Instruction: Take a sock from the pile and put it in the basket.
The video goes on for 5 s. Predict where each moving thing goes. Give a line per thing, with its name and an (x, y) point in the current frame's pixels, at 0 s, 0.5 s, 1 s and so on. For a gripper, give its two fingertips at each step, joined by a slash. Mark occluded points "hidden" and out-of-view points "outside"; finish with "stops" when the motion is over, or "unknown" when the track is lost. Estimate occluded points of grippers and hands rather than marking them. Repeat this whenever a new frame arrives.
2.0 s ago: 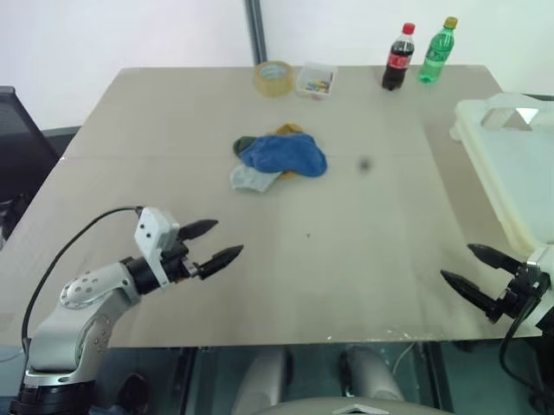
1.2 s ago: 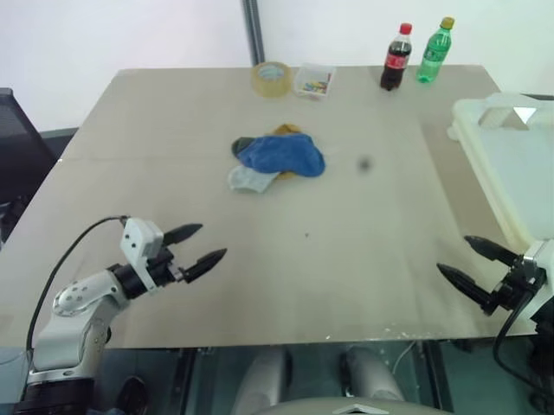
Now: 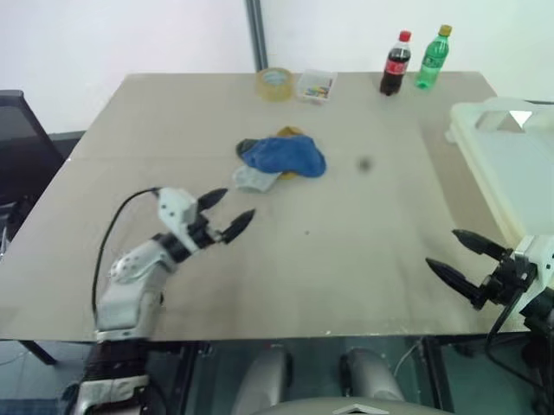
left gripper: (229, 188)/(256, 209) (282, 171)/(308, 182) (282, 158)/(308, 171) (279, 155)/(301, 164) (276, 162)/(301, 169) (281, 172)/(307, 178) (286, 165)/(312, 172) (288, 165)/(307, 169) (294, 167)/(302, 168) (290, 169)/(302, 172) (269, 162)/(288, 166)
right gripper: (452, 230)/(425, 259) (432, 219)/(405, 253) (438, 225)/(408, 256) (439, 224)/(408, 253) stops

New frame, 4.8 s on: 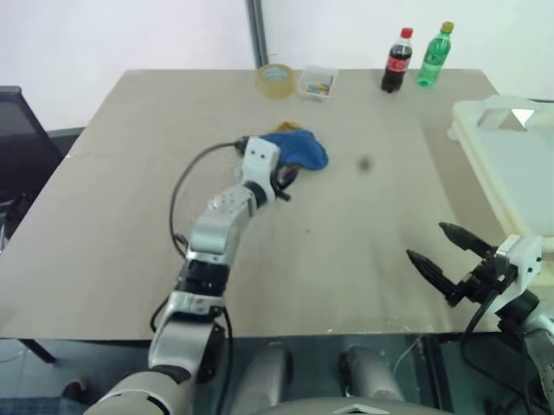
blue sock: (288, 149) (291, 150) (292, 150) (326, 202) (347, 241) (348, 250) (345, 248) (342, 248) (339, 243) stops
left gripper: (279, 164)/(299, 169) (254, 157)/(273, 162) (264, 157)/(269, 160) (295, 212)/(298, 215) (312, 246)/(314, 250) (307, 245)/(317, 250) (300, 242)/(321, 252) (294, 246)/(312, 260) (292, 248)/(307, 266) (285, 246)/(299, 265) (273, 234)/(288, 249)
right gripper: (438, 223)/(406, 249) (439, 225)/(407, 250) (439, 226)/(407, 252) (439, 228)/(407, 254) (440, 229)/(408, 255) (439, 236)/(410, 266) (434, 240)/(409, 276) (409, 242)/(388, 277) (392, 236)/(374, 268) (412, 236)/(392, 266) (380, 215)/(361, 249)

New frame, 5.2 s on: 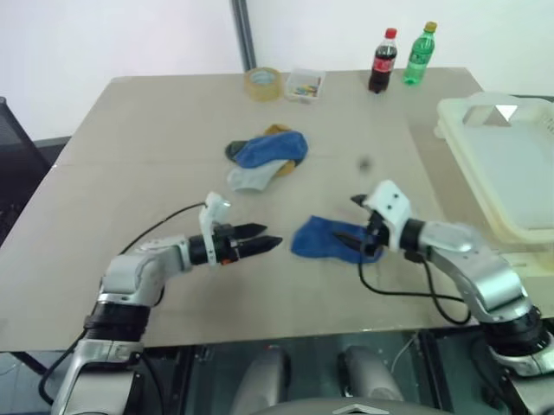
blue sock: (337, 240) (337, 241) (335, 246) (277, 186) (353, 234) (357, 234) (359, 235) (361, 237) (362, 237) (362, 237) (352, 235)
left gripper: (267, 227)/(283, 239) (248, 227)/(261, 246) (248, 227)/(261, 246) (251, 226)/(264, 245) (250, 225)/(264, 244) (255, 223)/(268, 242) (272, 218)/(286, 237) (290, 214)/(303, 234) stops
right gripper: (350, 198)/(332, 233) (308, 208)/(294, 246) (303, 232)/(300, 238) (265, 166)/(263, 171) (359, 222)/(357, 227) (401, 213)/(379, 233) (393, 214)/(376, 234) (358, 214)/(353, 221) (350, 209)/(348, 215) (355, 210)/(349, 224) (347, 212)/(343, 225)

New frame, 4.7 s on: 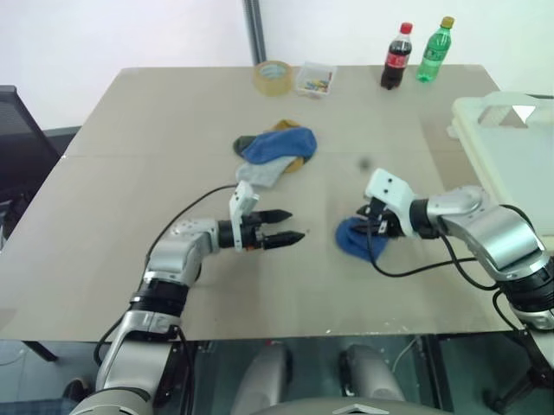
blue sock: (362, 237) (346, 234) (323, 223) (327, 227) (344, 241) (352, 248) (352, 244) (351, 237) (344, 240) stops
left gripper: (293, 214)/(306, 234) (292, 214)/(304, 234) (292, 214)/(305, 235) (294, 214)/(307, 235) (295, 215)/(308, 236) (295, 215)/(307, 236) (295, 216)/(307, 237) (293, 216)/(306, 238) (293, 218)/(304, 239) (301, 219)/(310, 246) (318, 212)/(325, 246)
right gripper: (356, 212)/(351, 228) (341, 212)/(338, 222) (320, 201)/(319, 206) (345, 198)/(340, 207) (384, 211)/(373, 231) (402, 229)/(387, 263) (400, 237)/(387, 273) (409, 223)/(396, 257) (355, 194)/(340, 230) (342, 190)/(328, 226) (382, 190)/(361, 221)

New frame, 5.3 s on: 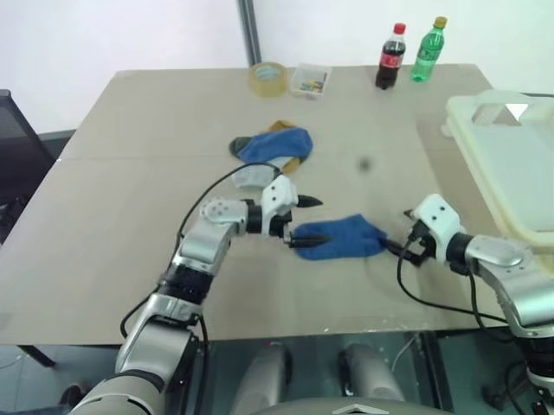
blue sock: (276, 145) (277, 145) (280, 144) (281, 143) (284, 142) (286, 140) stops
light gray sock: (267, 162) (268, 161) (272, 160) (273, 160) (276, 160) stops
left gripper: (324, 203)/(332, 239) (289, 175)/(305, 201) (243, 148)/(268, 160) (239, 149)/(266, 154) (255, 154)/(276, 157) (257, 152)/(268, 155) (255, 145)/(264, 149) (255, 142)/(265, 146) (263, 153)/(272, 156) (263, 151)/(269, 154) (259, 148)/(264, 150)
right gripper: (403, 213)/(379, 239) (393, 186)/(369, 219) (380, 187)/(358, 225) (390, 192)/(366, 228) (389, 194)/(366, 230) (386, 199)/(363, 235) (385, 200)/(362, 236) (386, 201)/(363, 236) (387, 202)/(364, 239) (384, 205)/(362, 241) (382, 207)/(359, 243)

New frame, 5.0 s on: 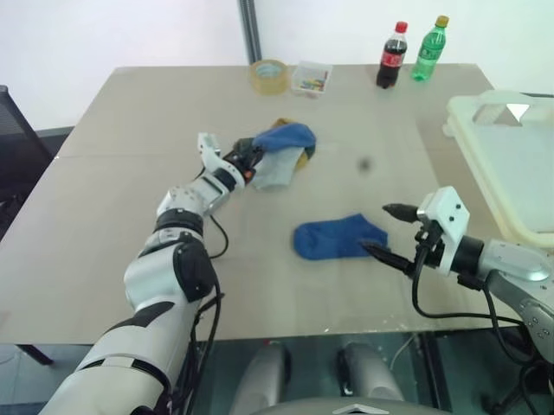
blue sock: (283, 137) (287, 148) (290, 149) (296, 144) (344, 177) (365, 167) (313, 149) (341, 213) (338, 211) stops
left gripper: (259, 148)/(264, 150) (271, 159)/(274, 163) (274, 154)/(276, 158) (276, 118)/(278, 121) (344, 157)/(345, 162) (356, 139)/(357, 143) (307, 129)/(309, 132) (360, 188)/(374, 209) (310, 168)/(319, 172) (304, 185)/(312, 188) (307, 196)/(310, 200)
right gripper: (382, 207)/(359, 243) (389, 192)/(362, 227) (391, 183)/(364, 221) (393, 183)/(366, 220) (394, 182)/(367, 217) (397, 188)/(368, 222) (397, 192)/(369, 226) (400, 197)/(371, 231) (401, 201)/(373, 229) (382, 220)/(371, 224) (375, 217)/(372, 221)

